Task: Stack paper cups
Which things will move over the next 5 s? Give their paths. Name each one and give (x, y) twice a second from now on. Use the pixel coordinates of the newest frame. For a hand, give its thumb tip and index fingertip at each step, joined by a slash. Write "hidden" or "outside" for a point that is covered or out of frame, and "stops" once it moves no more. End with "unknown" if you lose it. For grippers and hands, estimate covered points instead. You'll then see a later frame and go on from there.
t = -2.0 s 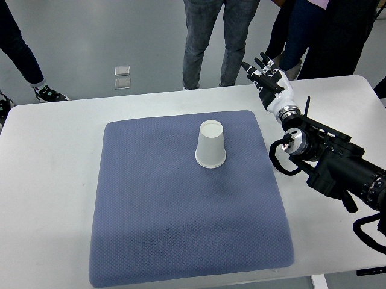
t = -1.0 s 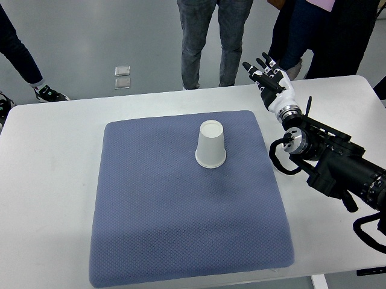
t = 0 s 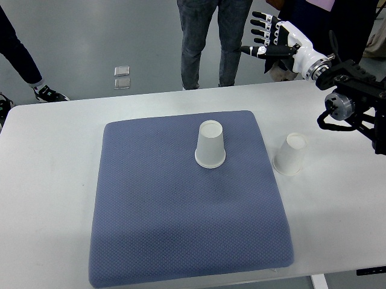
white paper cup: (291, 155) (291, 155) (291, 155) (291, 155) (291, 155) (291, 155) (291, 155) (290, 154) (290, 154) (291, 139) (287, 112)
black and white robot hand: (242, 49)/(253, 13) (253, 100)/(236, 57) (287, 133)/(252, 106) (299, 147)/(259, 123) (307, 158)/(268, 135) (304, 161)/(268, 138) (300, 161)/(265, 139) (296, 159)/(271, 146) (293, 157)/(275, 150) (293, 144)/(278, 136) (289, 116)/(274, 109)

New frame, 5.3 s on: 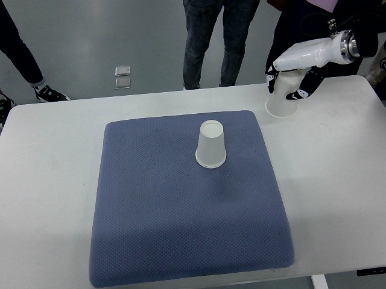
white paper cup: (285, 95) (249, 95) (223, 99) (214, 107) (204, 114) (208, 119) (211, 125) (211, 138) (211, 143) stops
black and white robot hand: (286, 98)/(271, 92) (251, 98)/(235, 93) (226, 101)/(209, 98) (216, 108)/(200, 105) (206, 116)/(190, 113) (209, 122)/(193, 118) (210, 129)/(195, 125) (211, 135)/(181, 121) (207, 119)/(169, 90) (213, 88)/(190, 60) (228, 57)/(228, 37)

